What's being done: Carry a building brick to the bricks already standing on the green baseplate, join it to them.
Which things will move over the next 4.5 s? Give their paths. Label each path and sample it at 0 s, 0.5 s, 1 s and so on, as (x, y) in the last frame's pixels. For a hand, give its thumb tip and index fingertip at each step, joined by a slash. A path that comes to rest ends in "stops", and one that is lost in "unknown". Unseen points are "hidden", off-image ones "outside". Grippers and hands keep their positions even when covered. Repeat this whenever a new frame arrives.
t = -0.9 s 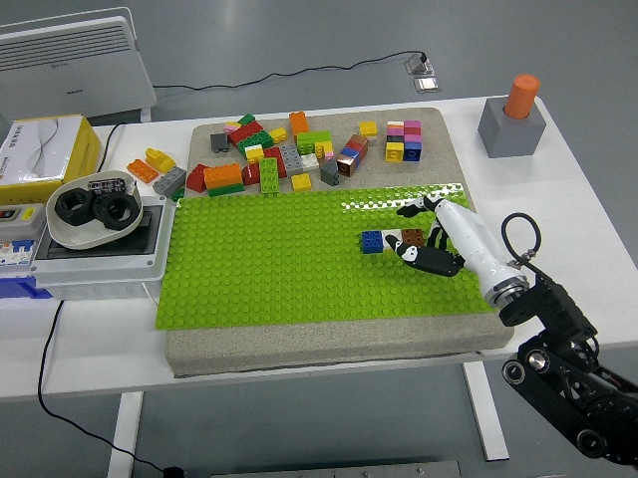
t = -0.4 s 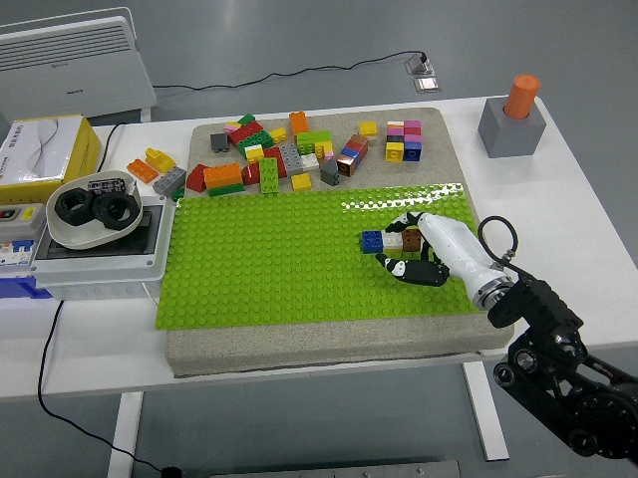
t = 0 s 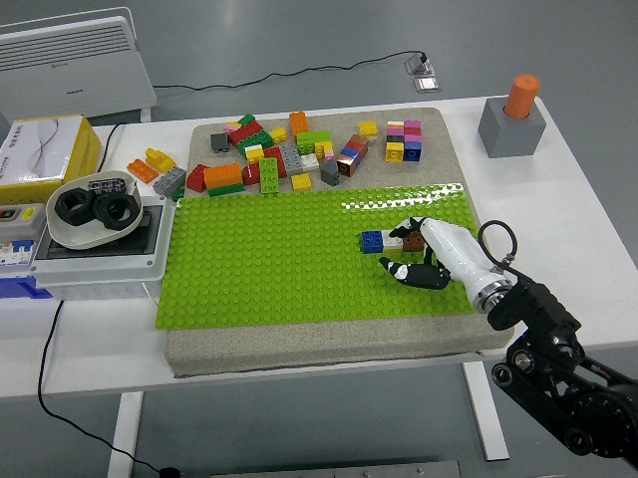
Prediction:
white and black robot hand: (382, 260)/(392, 235) (387, 263)/(398, 239) (386, 262)/(397, 238) (384, 255)/(394, 230) (403, 223)/(414, 201) (422, 209)/(433, 192) (415, 218)/(425, 203) (418, 225)/(427, 209) (423, 226)/(432, 210) (425, 226)/(434, 210)

